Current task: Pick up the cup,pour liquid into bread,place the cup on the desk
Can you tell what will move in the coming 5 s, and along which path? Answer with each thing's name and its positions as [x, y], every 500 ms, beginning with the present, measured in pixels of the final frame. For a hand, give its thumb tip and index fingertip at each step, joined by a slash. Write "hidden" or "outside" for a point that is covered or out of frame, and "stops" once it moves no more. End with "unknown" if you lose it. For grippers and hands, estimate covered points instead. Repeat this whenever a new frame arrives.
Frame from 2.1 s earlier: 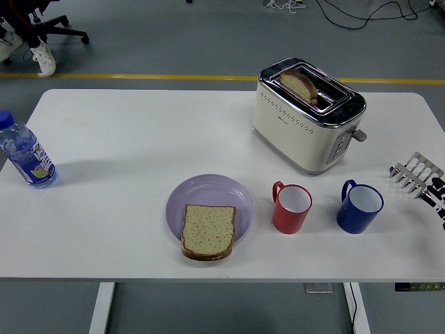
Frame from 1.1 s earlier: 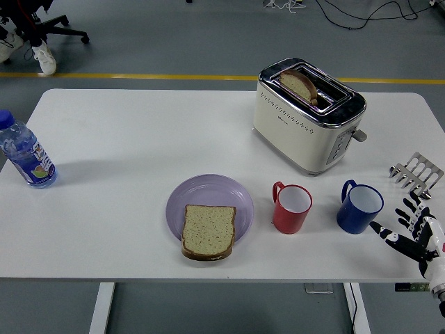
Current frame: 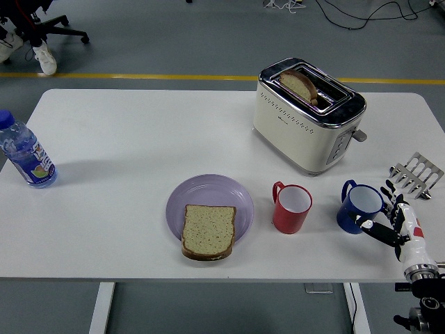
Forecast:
blue mug: [360, 208] [360, 208] [360, 208] [360, 208] [361, 207] [362, 206] [363, 205] [365, 204] [374, 197] [384, 184] [374, 162]
black and white robot hand: [349, 214]/[387, 180] [345, 212]/[382, 181] [342, 212]/[378, 180] [340, 212]/[375, 180] [340, 209]/[372, 180] [341, 207]/[372, 184] [343, 205]/[373, 187] [347, 202]/[376, 188] [357, 194]/[384, 184] [366, 183]/[395, 170] [354, 164]/[386, 143]

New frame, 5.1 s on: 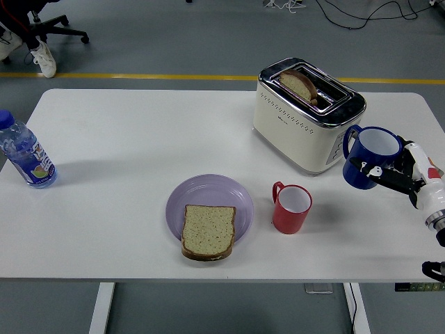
blue mug: [371, 157] [335, 156] [301, 147] [270, 138] [257, 138] [245, 143] [240, 154] [230, 158] [227, 145] [273, 139] [349, 129]
black and white robot hand: [350, 160]/[384, 137] [314, 162]/[345, 131] [282, 158]/[308, 123] [253, 155]/[270, 115] [246, 161]/[248, 119] [240, 164]/[229, 126] [241, 175]/[222, 139] [232, 178]/[212, 143] [219, 166]/[217, 123] [256, 153]/[282, 113] [331, 133]/[366, 112]

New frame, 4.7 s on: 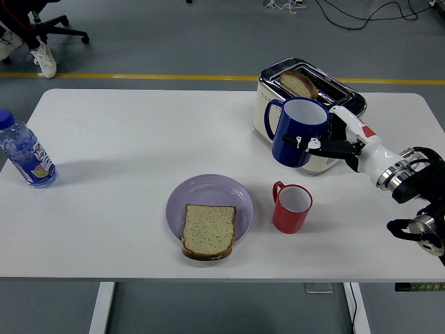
blue mug: [300, 132] [382, 127] [414, 138] [408, 163] [392, 183] [376, 193] [366, 199] [355, 206] [348, 210] [348, 207] [350, 207]
black and white robot hand: [282, 138]/[316, 113] [363, 130]/[398, 111] [396, 139]/[429, 125] [386, 164]/[420, 150] [370, 185]/[402, 169] [354, 195]/[386, 178] [344, 202]/[376, 184] [335, 209]/[365, 190] [327, 213]/[357, 194] [327, 210]/[357, 191] [330, 210]/[360, 191]

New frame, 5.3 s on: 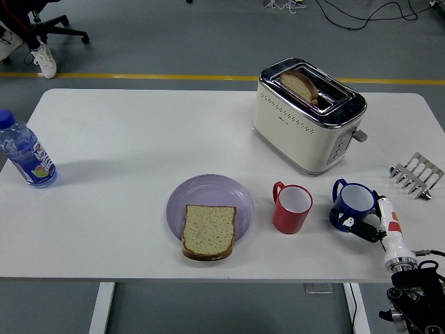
blue mug: [352, 207] [357, 207] [363, 206] stops
black and white robot hand: [332, 210]/[362, 191] [337, 209]/[367, 191] [341, 208]/[372, 189] [342, 207]/[373, 189] [342, 208]/[374, 189] [342, 210]/[375, 187] [344, 210]/[378, 180] [346, 203]/[383, 171] [361, 180]/[404, 148] [387, 168]/[412, 133] [400, 169]/[411, 135]

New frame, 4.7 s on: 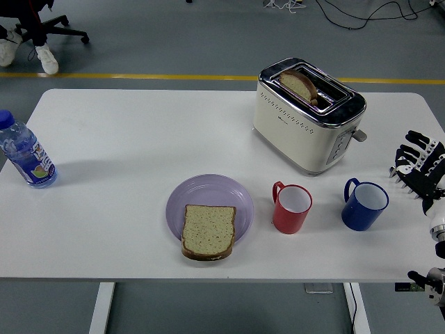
black and white robot hand: [398, 168]/[409, 131] [402, 169]/[412, 137] [403, 173]/[413, 142] [404, 173]/[414, 143] [412, 167]/[422, 140] [428, 163]/[424, 144] [433, 173]/[418, 157] [434, 178]/[419, 162] [431, 182]/[416, 166] [427, 183]/[412, 167] [424, 185]/[408, 170]

